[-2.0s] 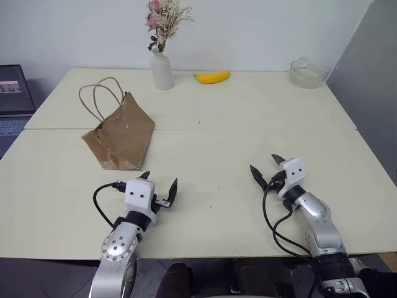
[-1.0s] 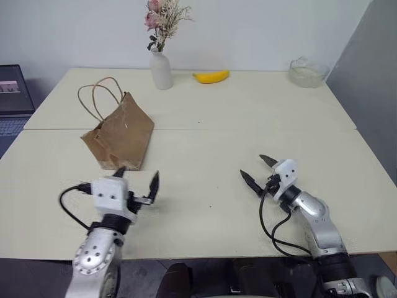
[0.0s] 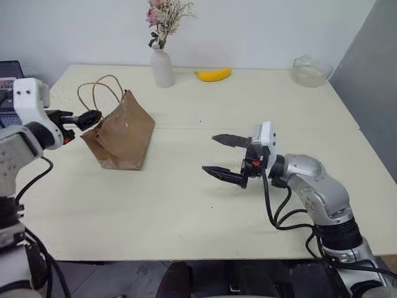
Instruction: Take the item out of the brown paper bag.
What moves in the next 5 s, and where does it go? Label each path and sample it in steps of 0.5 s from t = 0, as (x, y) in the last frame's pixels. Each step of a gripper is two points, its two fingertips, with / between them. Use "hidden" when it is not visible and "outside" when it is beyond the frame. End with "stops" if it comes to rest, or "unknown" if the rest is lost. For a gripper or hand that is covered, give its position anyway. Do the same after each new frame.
brown paper bag: (120, 133) (120, 133) (119, 132) (115, 120) (169, 119) (216, 131) (219, 137) stops
left gripper: (93, 112)/(102, 113) (108, 112)/(114, 114) (105, 114)/(109, 115) (110, 92)/(113, 94) (167, 91)/(170, 93) (220, 106)/(223, 109) (220, 112)/(222, 116) (198, 93)/(203, 106) (187, 118)/(195, 130) (203, 157)/(211, 168) (191, 159)/(199, 170)
right gripper: (212, 137)/(202, 167) (204, 138)/(197, 173) (203, 138)/(197, 173) (204, 137)/(197, 172) (227, 155)/(215, 182) (251, 157)/(231, 180) (258, 158)/(235, 180) (250, 156)/(228, 179) stops

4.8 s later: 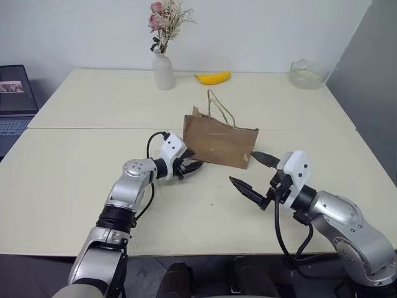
brown paper bag: (219, 137) (216, 135) (214, 133) (214, 133) (215, 133) (215, 141) (218, 164) (222, 177) (226, 177) stops
left gripper: (195, 153)/(203, 162) (185, 168)/(192, 181) (171, 184)/(180, 200) (160, 182)/(171, 197) (156, 180)/(170, 195) (152, 191)/(166, 208) (149, 206)/(161, 226) (176, 201)/(182, 229) (222, 186)/(220, 222) (224, 192)/(219, 227) (228, 194)/(221, 229)
right gripper: (249, 153)/(229, 176) (244, 158)/(227, 178) (237, 152)/(222, 171) (238, 131)/(226, 154) (234, 109)/(233, 123) (234, 123)/(235, 128) (236, 149)/(235, 152) (247, 171)/(247, 184) (264, 196)/(265, 223) (268, 196)/(269, 224) (267, 197)/(268, 225)

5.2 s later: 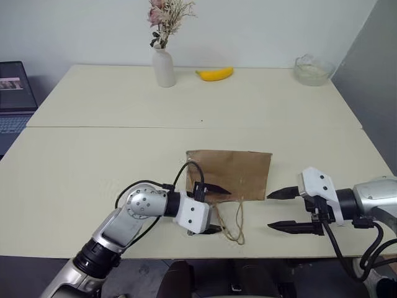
brown paper bag: (228, 177) (228, 177) (228, 177) (228, 173) (226, 165) (226, 159) (226, 152) (226, 147) (226, 147) (226, 152) (228, 153)
left gripper: (231, 194)/(224, 228) (234, 193)/(227, 228) (236, 194)/(230, 228) (240, 185)/(237, 198) (238, 157)/(237, 161) (234, 144)/(235, 148) (231, 120)/(232, 123) (224, 86)/(226, 89) (228, 87)/(230, 89) (233, 95)/(234, 98) (227, 94)/(229, 97)
right gripper: (266, 197)/(267, 225) (265, 202)/(267, 230) (263, 205)/(266, 233) (258, 210)/(260, 240) (246, 212)/(248, 237) (231, 212)/(231, 225) (225, 212)/(224, 216) (226, 210)/(224, 213) (229, 189)/(226, 202) (235, 169)/(228, 193) (206, 157)/(202, 177)

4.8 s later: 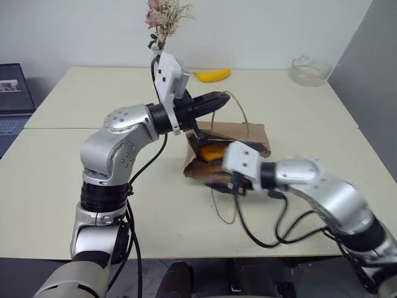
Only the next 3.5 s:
brown paper bag: (226, 153) (231, 153) (230, 157) (230, 153) (228, 153) (223, 150) (219, 142) (215, 134)
yellow mango: (220, 153) (221, 153) hidden (218, 155) (214, 157) (227, 156) (254, 152) (281, 149)
left gripper: (228, 94)/(230, 97) (226, 93)/(227, 96) (224, 92)/(226, 95) (219, 92)/(221, 95) (212, 91)/(213, 94) (206, 89)/(207, 92) (201, 87)/(203, 90) (196, 84)/(198, 87)
right gripper: (208, 163)/(203, 184) (202, 150)/(200, 165) (204, 150)/(202, 166) (203, 148)/(201, 164) (197, 137)/(200, 169) (213, 131)/(214, 168) (245, 131)/(239, 160) (276, 130)/(264, 152)

